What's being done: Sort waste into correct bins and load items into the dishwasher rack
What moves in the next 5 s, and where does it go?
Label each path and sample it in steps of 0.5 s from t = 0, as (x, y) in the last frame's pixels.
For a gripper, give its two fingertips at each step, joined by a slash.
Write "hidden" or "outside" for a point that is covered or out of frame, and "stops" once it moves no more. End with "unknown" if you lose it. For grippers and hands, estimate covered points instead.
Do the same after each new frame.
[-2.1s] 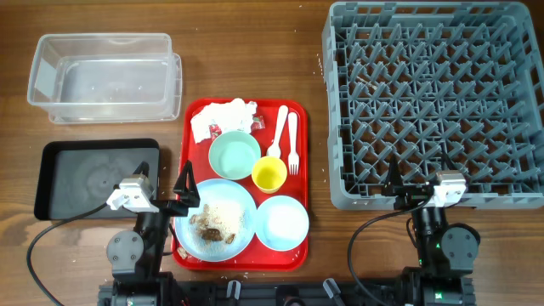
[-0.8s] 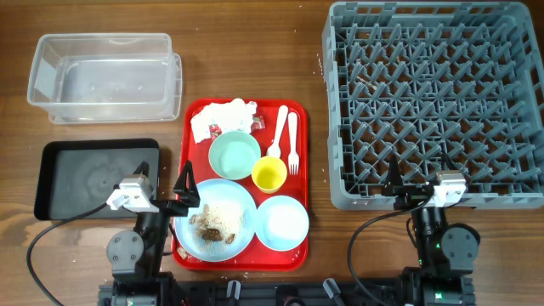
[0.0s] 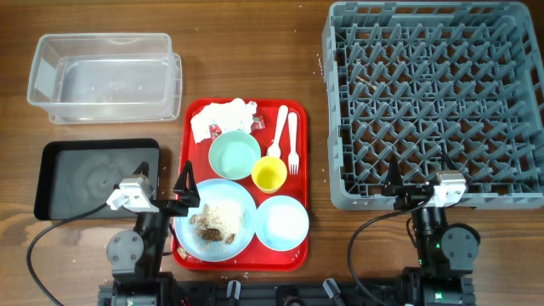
robot's left gripper: (147, 163)/(187, 162) (154, 163)/(191, 163) (181, 166)/(208, 171) (178, 161)/(206, 170) (170, 149)/(204, 141) (175, 115)/(211, 101) (194, 101)/(237, 89) (212, 105)/(236, 95) (230, 107)/(252, 99) (226, 113)/(238, 108) (228, 118)/(228, 118)

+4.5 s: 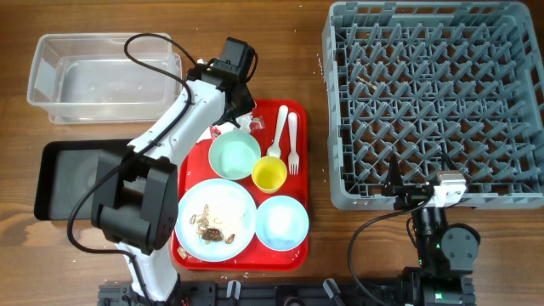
crumpled white tissue: (231, 116) (231, 117) (231, 117) hidden hidden hidden (113, 85) stops
robot's left gripper: (225, 113)/(239, 107) (229, 117)/(229, 117) (226, 121)/(226, 121) (210, 91)/(211, 91) (92, 45)/(93, 44) (117, 70)/(144, 42) (223, 106)/(244, 98) (231, 118)/(256, 113) (235, 118)/(243, 117) (235, 90)/(235, 90) (164, 45)/(164, 45)

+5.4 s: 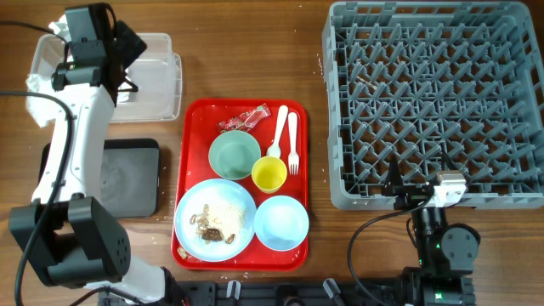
white paper napkin: (44, 99) hidden hidden (80, 90) (80, 90) (80, 90) (84, 90) (92, 89) (107, 85) (112, 84) (111, 84)
robot's left gripper: (97, 67)/(128, 38) (154, 60)/(175, 50) (85, 111)/(98, 83) (41, 119)/(42, 91) (43, 107)/(44, 90) (49, 107)/(50, 95) (53, 96)/(53, 96) (91, 73)/(91, 73) (119, 85)/(128, 67) (106, 69)/(121, 42) (210, 95)/(238, 78)

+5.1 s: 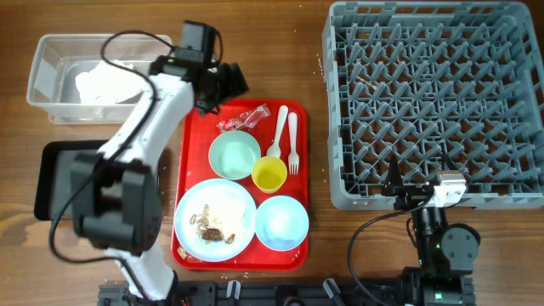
red candy wrapper: (244, 119) (244, 119) (245, 118) (258, 124) (258, 124) (258, 124) (258, 124) hidden hidden hidden (114, 102)
robot's left gripper: (218, 102)/(246, 87) (226, 132)/(256, 121) (221, 139)/(250, 132) (233, 126)/(233, 126) (222, 104)/(248, 98) (237, 120)/(263, 128) (238, 122)/(260, 132) (246, 121)/(246, 121) (244, 97)/(244, 97) (147, 64)/(147, 64) (121, 86)/(133, 57)

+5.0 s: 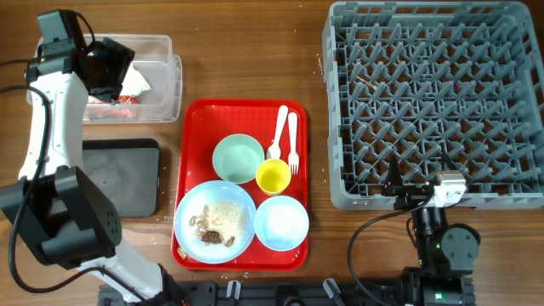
robot's left gripper: (121, 86)/(133, 57) (108, 104)/(127, 74) (96, 148)/(115, 118) (79, 190)/(96, 139) (86, 205)/(104, 155) (86, 202)/(103, 152) stops
robot's right gripper: (394, 156)/(442, 154) (394, 156)/(442, 154) (394, 156)/(442, 154) (394, 156)/(442, 154) (394, 156)/(442, 154) (394, 156)/(442, 154) (394, 156)/(442, 154) (384, 162)/(440, 144) (382, 187)/(449, 155) (346, 97)/(356, 24) (268, 77)/(274, 44)

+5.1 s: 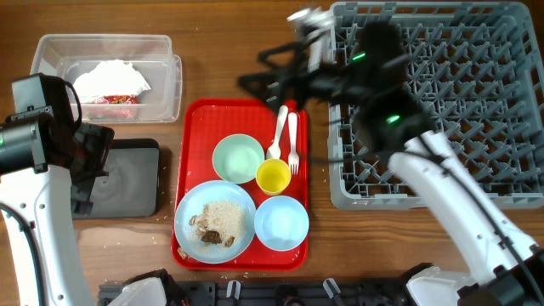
mint green bowl: (238, 158) (238, 158) (238, 158) (237, 158) (234, 157) (232, 156) (221, 145) (302, 94) (419, 51) (422, 52) (425, 53)
robot's right gripper: (239, 80)/(258, 55) (189, 118)/(228, 95) (189, 153)/(217, 138) (197, 171)/(224, 162) (204, 169)/(217, 164) (205, 174)/(212, 171) (198, 159)/(198, 159) (302, 32)/(302, 32) (415, 42)/(415, 42) (399, 63)/(399, 63) (415, 43)/(415, 43)

